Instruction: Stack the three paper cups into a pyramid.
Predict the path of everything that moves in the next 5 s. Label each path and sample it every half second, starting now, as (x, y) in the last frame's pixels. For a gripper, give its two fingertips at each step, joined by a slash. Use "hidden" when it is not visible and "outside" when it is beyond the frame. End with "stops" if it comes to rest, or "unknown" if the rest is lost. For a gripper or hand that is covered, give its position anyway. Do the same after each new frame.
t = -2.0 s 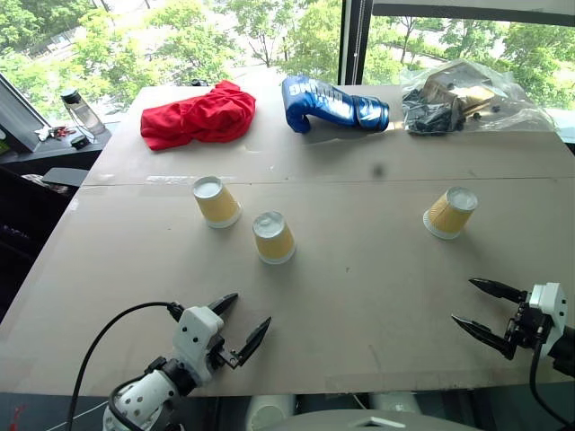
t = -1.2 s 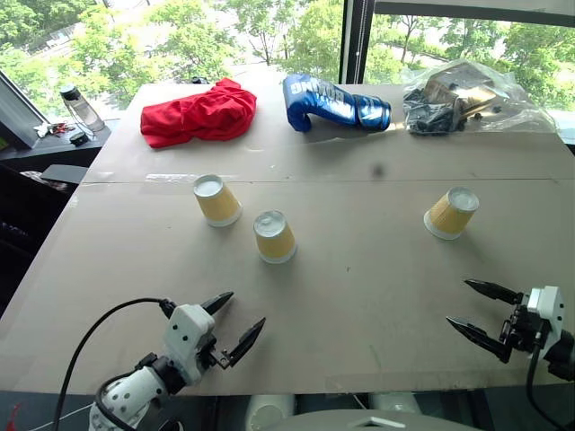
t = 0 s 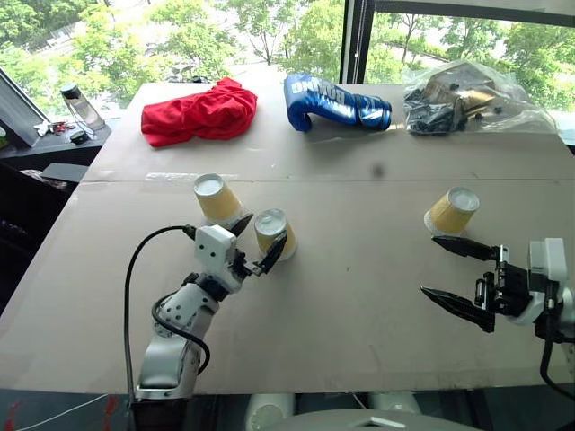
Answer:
yellow paper cup: (274, 237) (274, 233) (300, 213) (332, 215) (332, 215) (332, 215) (332, 215) (332, 215) (328, 215) (328, 215) (323, 215)
yellow paper cup: (452, 214) (452, 214) (452, 214) (452, 214) (452, 214) (452, 214) (452, 214) (446, 214) (414, 215) (380, 215) (361, 212)
left gripper: (253, 214)/(287, 232) (261, 216)/(289, 224) (288, 195)/(315, 203) (326, 190)/(354, 212) (328, 167)/(358, 195) (342, 179)/(366, 214) (354, 195)/(372, 236) (344, 195)/(364, 234) (300, 193)/(325, 230) (274, 211)/(300, 242) (273, 209)/(299, 242)
right gripper: (431, 238)/(420, 287) (431, 233)/(420, 283) (434, 227)/(419, 276) (440, 213)/(418, 253) (477, 186)/(440, 215) (486, 186)/(446, 204) (486, 187)/(446, 199) (469, 192)/(443, 200) (432, 192)/(410, 206) (393, 192)/(373, 209) (375, 189)/(353, 206)

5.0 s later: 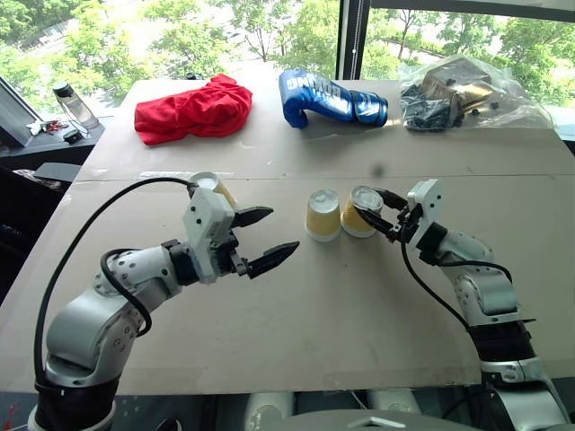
yellow paper cup: (217, 199) (217, 199) (217, 199) (217, 199) (217, 199) (216, 199) (215, 196) (234, 171) (334, 144) (354, 178) (356, 180)
left gripper: (273, 209)/(299, 242) (274, 200)/(300, 233) (253, 201)/(284, 228) (180, 186)/(225, 199) (184, 184)/(225, 192) (187, 180)/(227, 186) (190, 177)/(225, 180) (215, 150)/(246, 155) (328, 108)/(355, 132) (360, 145)/(377, 171) (363, 145)/(379, 178)
right gripper: (375, 189)/(353, 206) (368, 188)/(341, 215) (384, 181)/(361, 213) (411, 198)/(399, 242) (414, 205)/(401, 252) (422, 200)/(407, 248) (423, 197)/(406, 245) (425, 193)/(406, 241) (445, 202)/(423, 245) (451, 208)/(426, 249) (452, 205)/(427, 246)

